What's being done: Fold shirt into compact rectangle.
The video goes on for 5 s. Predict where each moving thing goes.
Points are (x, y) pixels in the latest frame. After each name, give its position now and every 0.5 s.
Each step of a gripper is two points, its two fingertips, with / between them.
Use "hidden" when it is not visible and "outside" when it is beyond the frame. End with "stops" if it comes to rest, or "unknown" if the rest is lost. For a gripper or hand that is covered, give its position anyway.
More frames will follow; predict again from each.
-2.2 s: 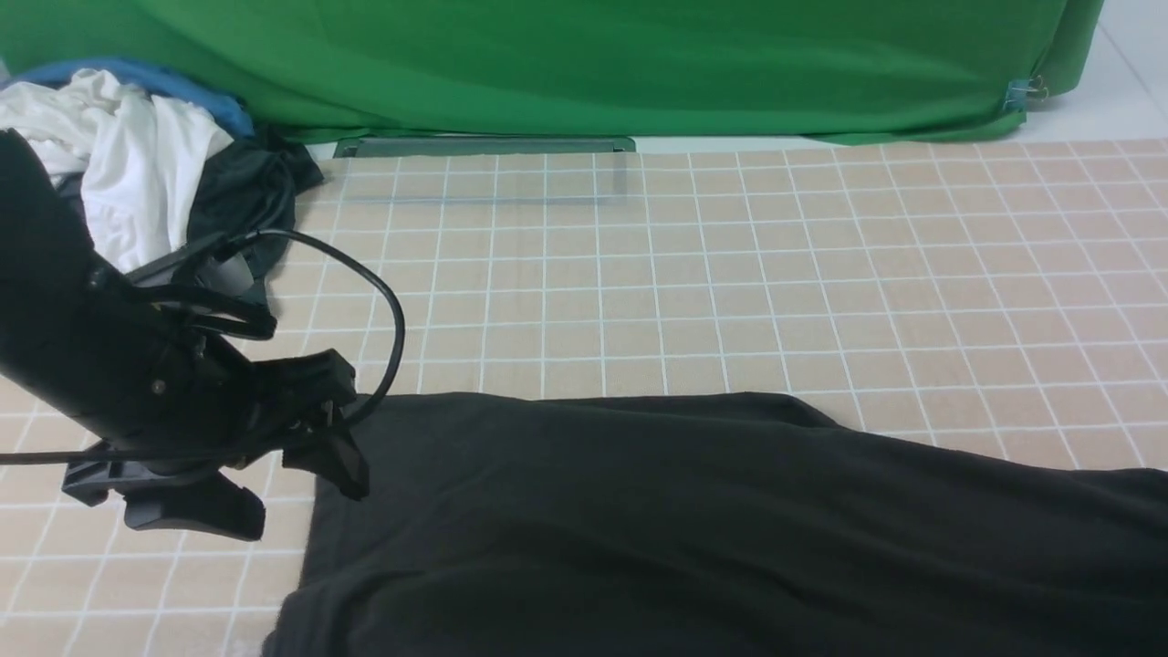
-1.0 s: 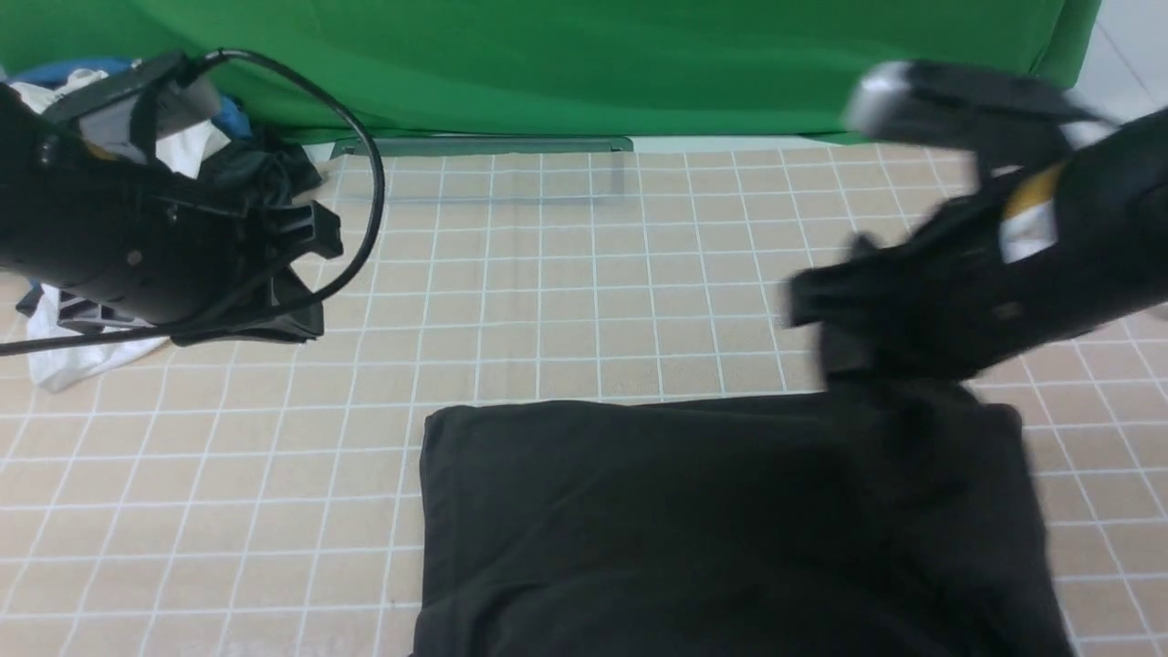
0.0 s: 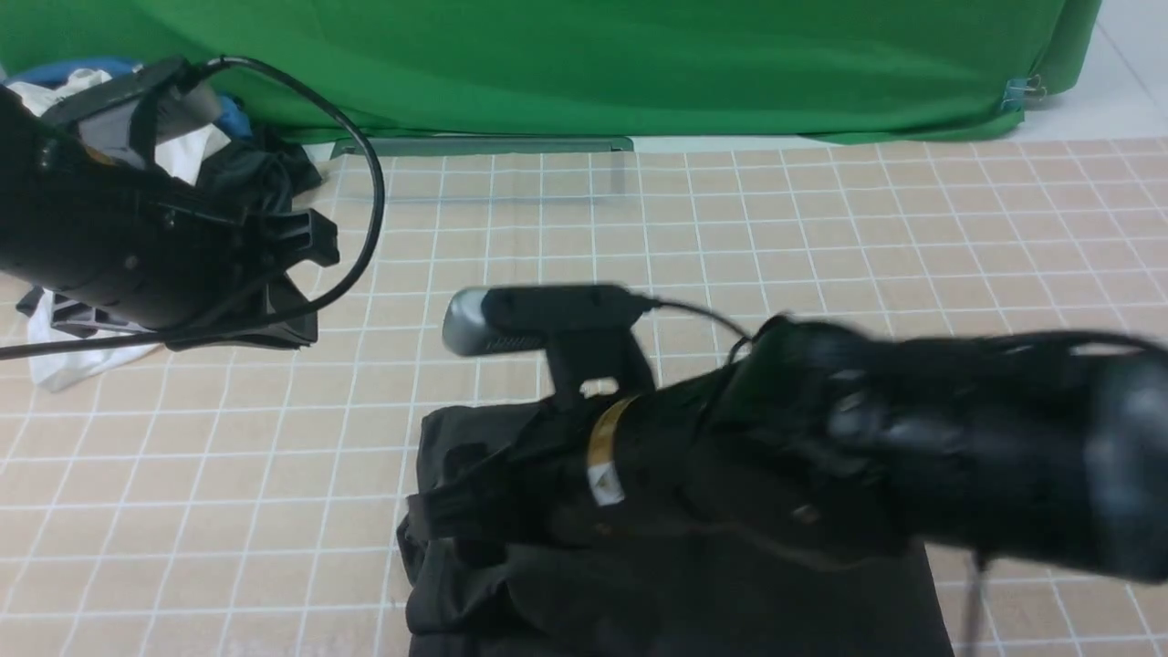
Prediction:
dark gray shirt: (672, 537) (672, 535) (672, 535) (672, 534) (672, 533) (668, 529) (668, 529) (668, 529) (670, 510) (672, 492) (672, 478)
robot's left gripper: (301, 324)/(303, 324) (325, 380)/(327, 380) (346, 460)/(385, 441) (407, 436)/(457, 407) (447, 407)/(449, 407) (460, 288)/(461, 287) (426, 381)/(438, 376) (425, 389)/(490, 367) (477, 412)/(489, 408) (494, 328)/(498, 326) (475, 274)/(512, 260)
robot's right gripper: (432, 514)/(523, 503) (908, 459)/(913, 458) (938, 414)/(1013, 401) (931, 407)/(1006, 394) (928, 398)/(998, 385) (995, 359)/(1039, 355) (933, 430)/(1010, 421) (869, 413)/(942, 409) (846, 447)/(875, 445) (854, 359)/(862, 358) (834, 314)/(889, 309)

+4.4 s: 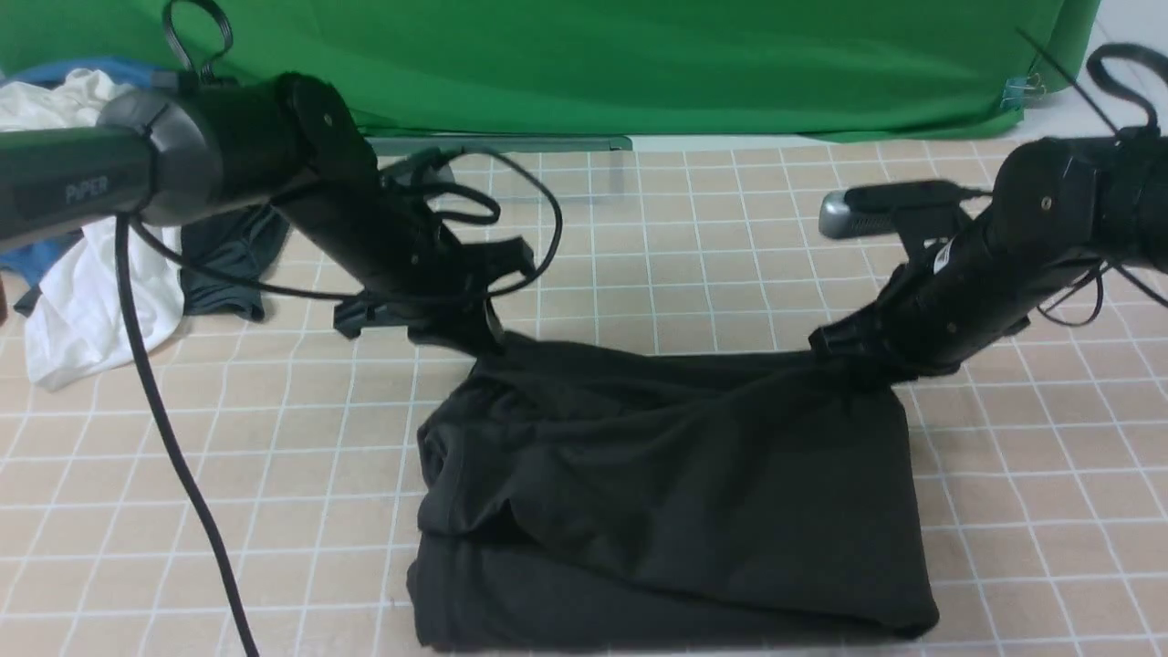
dark gray shirt: (672, 495) (672, 481) (672, 467) stops
robot's left gripper: (492, 347)/(496, 346) (488, 303)/(508, 296) (381, 124)/(467, 97) (333, 131)/(335, 131) (335, 131)/(337, 131) (340, 131)/(342, 131) (340, 117)/(343, 116) (348, 63)/(351, 62) (347, 56)/(350, 55) (349, 106)/(352, 106) (275, 140)/(278, 140)
robot's right gripper: (856, 381)/(864, 381) (842, 335)/(873, 333) (974, 126)/(990, 122) outside outside outside outside outside outside outside outside

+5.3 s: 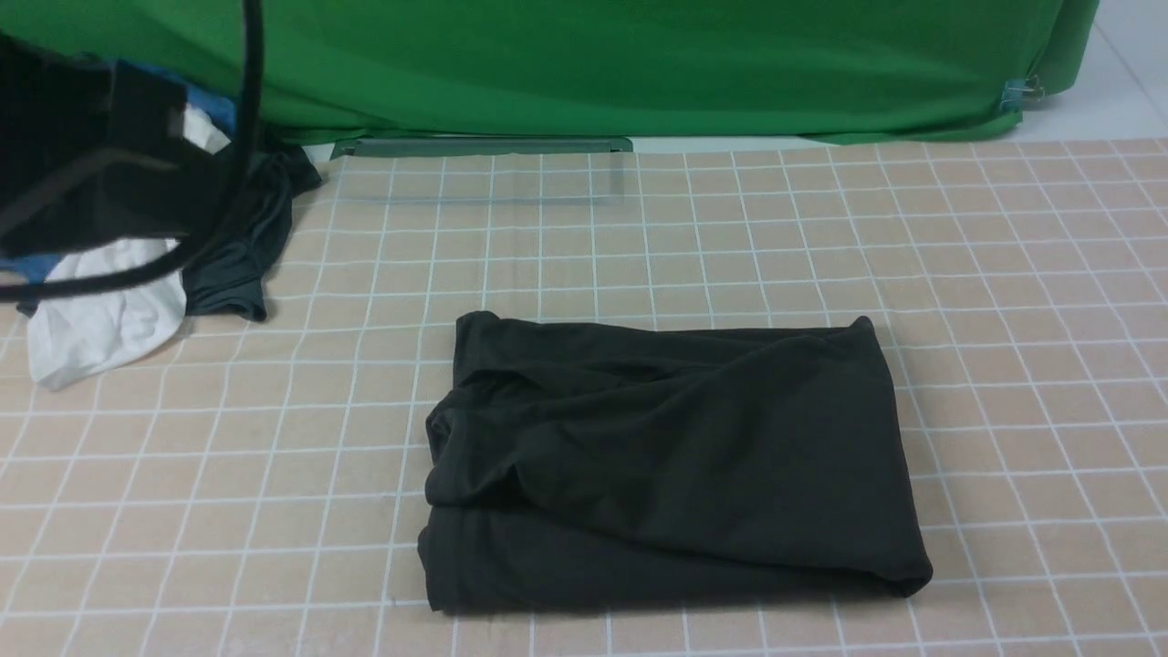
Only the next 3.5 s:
robot's left gripper: (214, 195)/(217, 195) (179, 371)/(182, 371) (180, 481)/(182, 481) (119, 540)/(122, 540) (51, 563)/(55, 563) (56, 572)/(59, 571) stops

